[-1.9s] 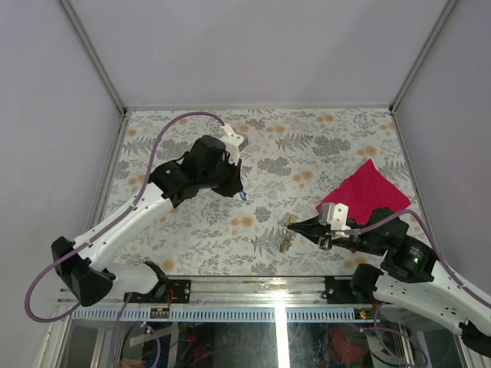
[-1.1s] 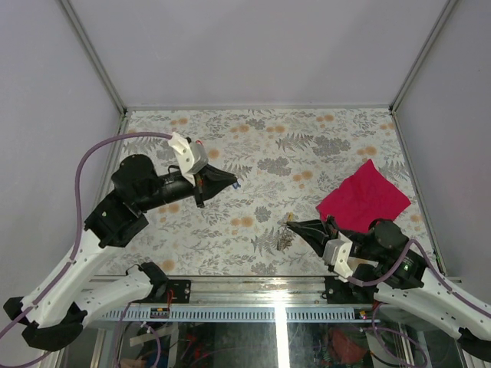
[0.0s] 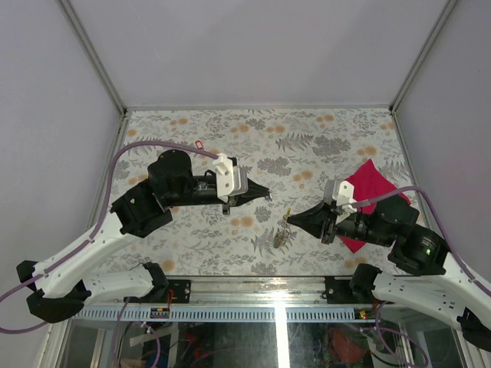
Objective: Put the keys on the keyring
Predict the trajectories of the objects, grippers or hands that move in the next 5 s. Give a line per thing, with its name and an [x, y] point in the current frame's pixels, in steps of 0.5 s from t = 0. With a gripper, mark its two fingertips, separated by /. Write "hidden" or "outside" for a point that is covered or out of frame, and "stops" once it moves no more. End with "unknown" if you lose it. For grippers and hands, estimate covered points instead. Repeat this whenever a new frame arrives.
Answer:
large metal keyring with yellow sleeve: [282, 228] [273, 231] [266, 228] [268, 218] [270, 220] [265, 222] [268, 216] [269, 216] [266, 213] [268, 211] [272, 210]
key with blue tag: [269, 196] [264, 196] [259, 198] [261, 204] [263, 207] [264, 208] [265, 208] [266, 207] stops
key with yellow tag: [278, 241] [277, 241] [255, 243] [259, 223] [276, 229] [254, 234] [266, 223] [269, 230] [255, 224] [257, 220] [262, 222]
robot's left gripper: [270, 192]/[270, 192] [265, 192]/[265, 192] [259, 193]/[259, 193] [262, 200]/[262, 200] [265, 203]/[265, 203] [266, 205]/[266, 205] [266, 205]/[266, 205] [266, 206]/[266, 206] [266, 205]/[266, 205] [268, 203]/[268, 203] [269, 207]/[269, 208]
robot's right gripper: [287, 219]/[287, 219] [275, 222]/[275, 222] [274, 215]/[274, 215] [276, 212]/[276, 212] [273, 210]/[273, 210] [272, 209]/[272, 209] [271, 208]/[271, 208] [272, 205]/[272, 205] [273, 202]/[273, 202] [275, 200]/[275, 200] [279, 199]/[279, 199]

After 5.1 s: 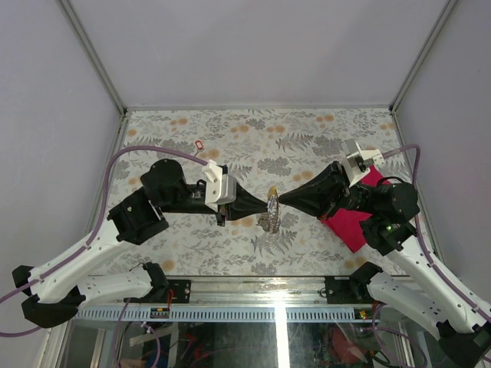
large metal keyring with yellow sleeve: [273, 209] [275, 212] [277, 214] [280, 216] [282, 217] [280, 215] [281, 217] [281, 220] [277, 223] [275, 224] [275, 228]
key with blue tag: [270, 209] [270, 208] [273, 210] [277, 212] [278, 214] [278, 213] [277, 212] [274, 214] [269, 222] [267, 225] [266, 225]
key with yellow tag: [263, 222] [271, 226] [276, 229] [281, 231] [286, 234] [277, 228] [272, 230] [278, 236] [278, 236] [277, 238] [275, 242]
robot's left gripper: [269, 208]/[269, 209] [262, 203]/[263, 211] [274, 194]/[275, 201] [281, 197]/[281, 204] [282, 202]/[282, 204] [283, 205]/[283, 205] [281, 204]/[281, 204] [281, 205]/[281, 205] [277, 219]/[277, 219] stops
robot's right gripper: [281, 199]/[281, 199] [280, 203]/[280, 203] [283, 204]/[283, 204] [283, 205]/[283, 205] [284, 206]/[284, 206] [284, 206]/[284, 206] [287, 209]/[287, 203] [295, 212]/[296, 205] [289, 219]/[291, 209] [280, 220]/[281, 211] [277, 220]/[277, 215]

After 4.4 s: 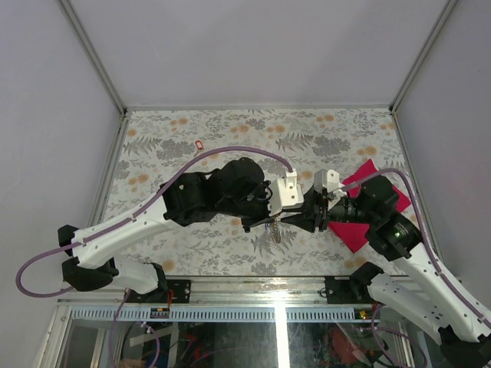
large metal keyring with yellow sleeve: [275, 224] [275, 228] [275, 231] [275, 230] [279, 234] [281, 233] [281, 230] [282, 233] [284, 229] [285, 231] [286, 227]
key with blue tag: [267, 225] [266, 225] [266, 225] [267, 224] [273, 224] [275, 224] [275, 228] [276, 228] [281, 227] [282, 224] [283, 223]
key with yellow tag: [277, 237] [276, 242] [274, 247] [273, 243] [277, 251] [281, 249] [283, 245] [281, 249] [287, 244] [289, 245] [285, 241]
robot's left gripper: [274, 220]/[274, 220] [274, 220]/[274, 220] [274, 219]/[274, 219] [274, 218]/[275, 219] [266, 218]/[267, 224] [273, 217]/[274, 223] [277, 221]/[277, 222] [278, 223]/[278, 223] [283, 221]/[283, 221] [277, 215]/[278, 221] [281, 209]/[283, 216]
robot's right gripper: [281, 220]/[282, 210] [277, 220]/[278, 215] [276, 220]/[275, 217] [277, 219]/[277, 219] [282, 220]/[282, 220] [283, 222]/[283, 222] [283, 223]/[283, 223] [285, 222]/[285, 222] [287, 219]/[287, 219] stops

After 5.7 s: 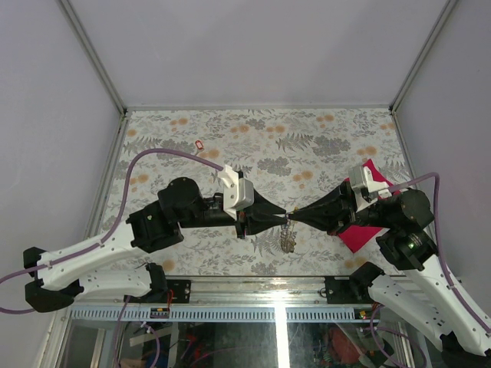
large metal keyring with yellow sleeve: [288, 229] [289, 229] [290, 228] [289, 227] [284, 226] [278, 227] [275, 228] [274, 230] [276, 231] [277, 232] [280, 234]
key with blue tag: [286, 224] [286, 225] [286, 227] [285, 227] [280, 225] [274, 226] [272, 229] [271, 230] [271, 230] [271, 231] [275, 229]
key with yellow tag: [289, 245] [291, 243] [292, 241] [292, 240] [285, 238] [275, 238] [271, 238] [273, 240] [273, 241] [274, 242] [279, 247]
robot's left gripper: [287, 214]/[288, 219] [291, 217]/[291, 220] [291, 219]/[291, 221] [290, 221]/[290, 221] [288, 218]/[288, 218] [276, 221]/[276, 221] [275, 224]/[275, 224] [275, 223]/[275, 223] [274, 222]/[274, 222] [275, 222]/[275, 222] [268, 220]/[269, 225]
robot's right gripper: [290, 215]/[290, 215] [290, 215]/[290, 215] [289, 215]/[289, 215] [289, 218]/[289, 215] [293, 221]/[294, 212] [289, 224]/[290, 216] [282, 223]/[282, 215] [280, 222]/[280, 220] [279, 223]/[279, 219] [279, 223]/[279, 223] [285, 224]/[285, 224]

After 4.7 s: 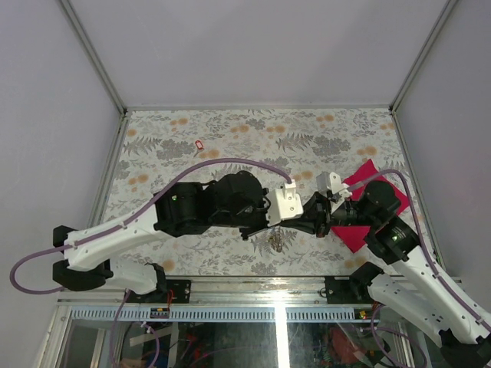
large metal keyring with yellow sleeve: [278, 232] [282, 235] [282, 234] [288, 235] [287, 236] [287, 236] [288, 237] [285, 238] [286, 236] [285, 234] [280, 236]
key with blue tag: [271, 231] [278, 228] [280, 230] [282, 230] [284, 231] [283, 231] [279, 235] [281, 236] [282, 235] [277, 234] [275, 233]
key with yellow tag: [274, 242] [282, 249] [284, 248] [291, 248] [292, 246] [279, 245] [292, 248] [276, 248] [281, 245] [284, 248] [274, 247]
robot's left gripper: [272, 221]/[273, 225] [269, 220]/[270, 226] [279, 227]/[279, 231] [280, 228]/[280, 231] [282, 228]/[282, 232] [284, 229]/[285, 233] [283, 224]/[283, 229] [288, 227]/[288, 231] [288, 230]/[288, 230] [284, 228]/[284, 228] [278, 229]/[278, 229]
robot's right gripper: [281, 223]/[281, 223] [285, 225]/[285, 225] [285, 225]/[285, 225] [286, 227]/[286, 227] [287, 227]/[287, 227] [288, 227]/[288, 227] [288, 227]/[288, 227] [288, 227]/[288, 227] [288, 227]/[288, 226] [291, 230]/[291, 221] [287, 230]/[287, 221]

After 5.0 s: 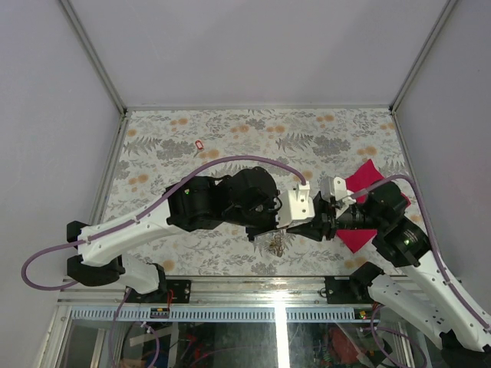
key with blue tag: [275, 233] hidden hidden hidden [280, 232] [283, 232] [285, 232] [285, 235] [285, 234] [277, 235] [273, 236]
key with yellow tag: [274, 247] [281, 248] [280, 250] [281, 250] [284, 251] [285, 251] [286, 250] [284, 247] [282, 251] [282, 249] [277, 251]
robot's left gripper: [278, 229]/[278, 229] [279, 229]/[279, 229] [280, 228]/[280, 228] [275, 228]/[275, 233] [277, 226]/[278, 232] [281, 225]/[281, 231] [286, 224]/[286, 231] [290, 229]/[290, 230] [290, 230]/[290, 230] [283, 230]/[283, 230] [277, 232]/[277, 232]

